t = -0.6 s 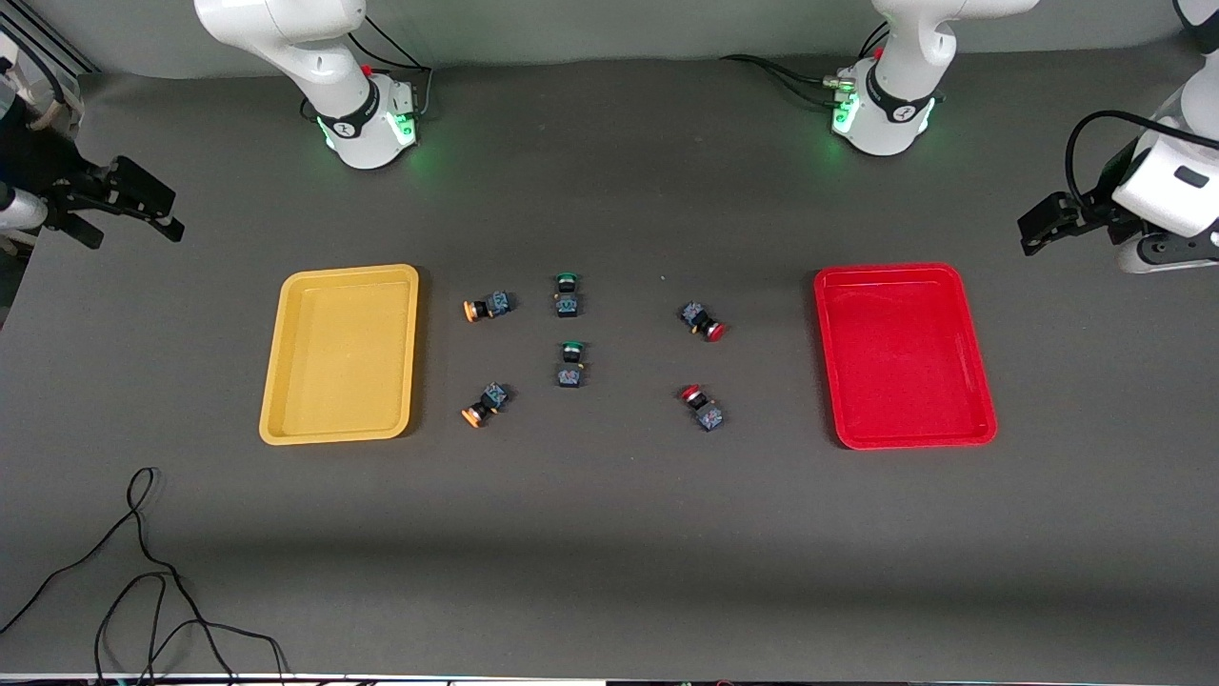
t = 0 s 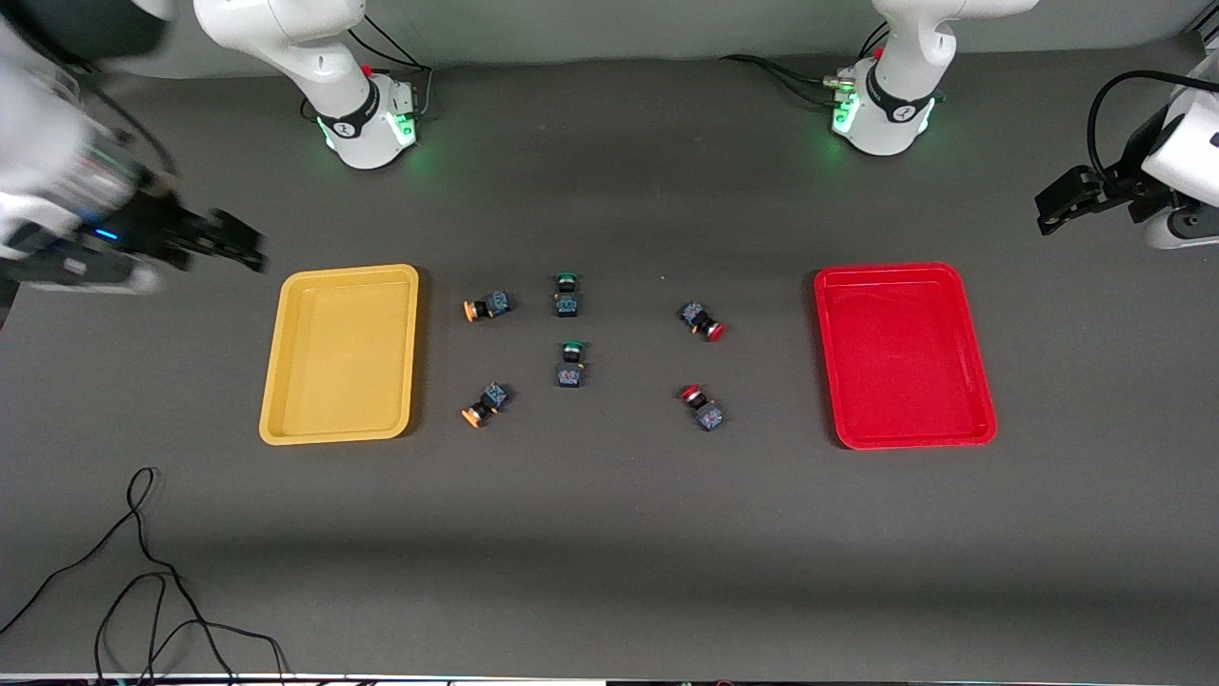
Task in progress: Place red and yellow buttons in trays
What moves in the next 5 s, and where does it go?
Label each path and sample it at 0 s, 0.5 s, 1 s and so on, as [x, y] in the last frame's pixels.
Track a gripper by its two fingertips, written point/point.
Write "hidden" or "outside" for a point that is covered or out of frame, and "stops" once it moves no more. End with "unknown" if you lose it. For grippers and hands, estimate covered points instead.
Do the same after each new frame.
yellow push button: [488, 307] [488, 307] [488, 307] [488, 307] [488, 307] [482, 305] [426, 304] [370, 309] [367, 313] hidden hidden
red push button: [703, 320] [703, 320] [703, 320] hidden hidden hidden [854, 266] [973, 248] [928, 294] [900, 321] hidden
robot's left gripper: [1045, 227]/[1130, 214] [1026, 226]/[1109, 217] [814, 290]/[879, 278] [695, 311]/[741, 292] [691, 333]/[726, 312] [699, 335]/[719, 323] [841, 268]/[865, 258] [1003, 248]/[1029, 242] [916, 311]/[937, 307] [882, 337]/[912, 331] [869, 323]/[927, 306]
robot's right gripper: [190, 264]/[259, 266] [425, 310]/[469, 336] [454, 284]/[488, 317] [463, 290]/[494, 325] [472, 297]/[501, 331] [488, 307]/[500, 322] [409, 299]/[425, 312] [360, 307]/[377, 316] [339, 313]/[377, 332] [439, 366]/[476, 396] [466, 386]/[498, 416]

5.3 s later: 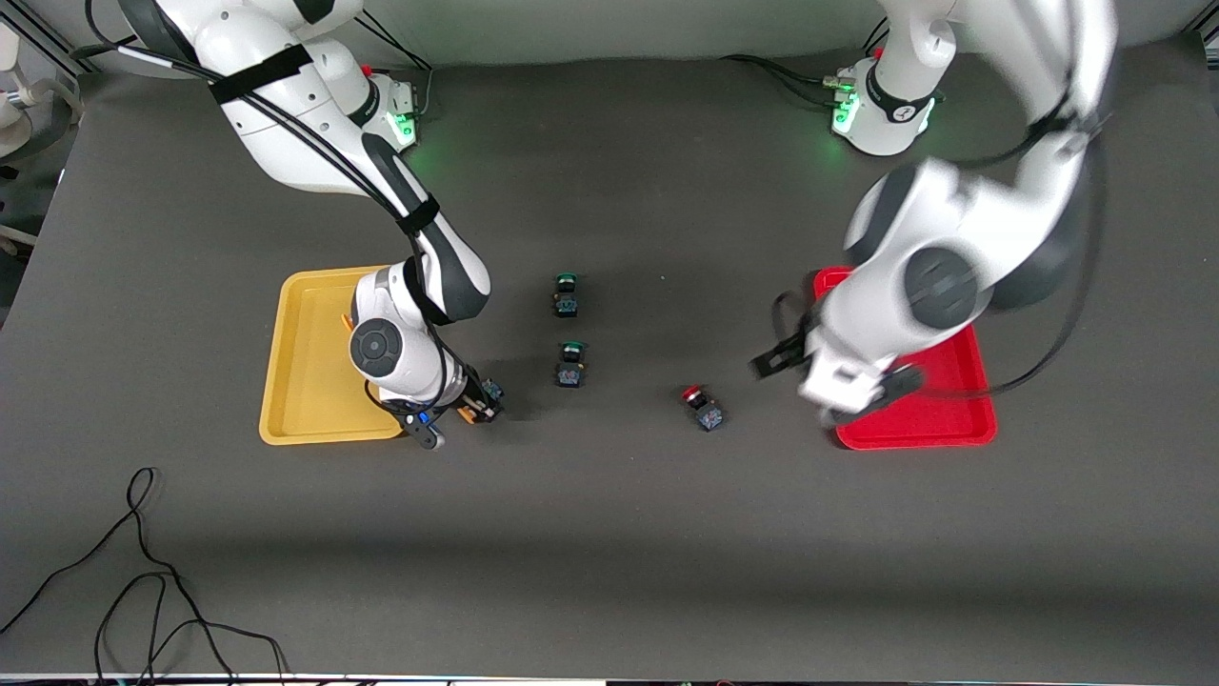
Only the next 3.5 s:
yellow push button: [482, 402] [416, 387] [328, 384] [352, 396] stops
red push button: [703, 408] hidden hidden hidden hidden hidden [876, 385] [876, 385]
robot's left gripper: [771, 364]/[826, 337] [685, 417]/[726, 387] [686, 405]/[710, 389] [712, 399]/[726, 389] [809, 360]/[827, 350] [862, 380]/[878, 373] [866, 383]/[904, 369] [895, 336]/[953, 317]
robot's right gripper: [481, 394]/[497, 408] [412, 381]/[431, 396] [327, 379]/[345, 391] [324, 380]/[358, 401] [253, 351]/[302, 364] [149, 252]/[213, 245] [129, 254]/[202, 245] [135, 257]/[208, 248]

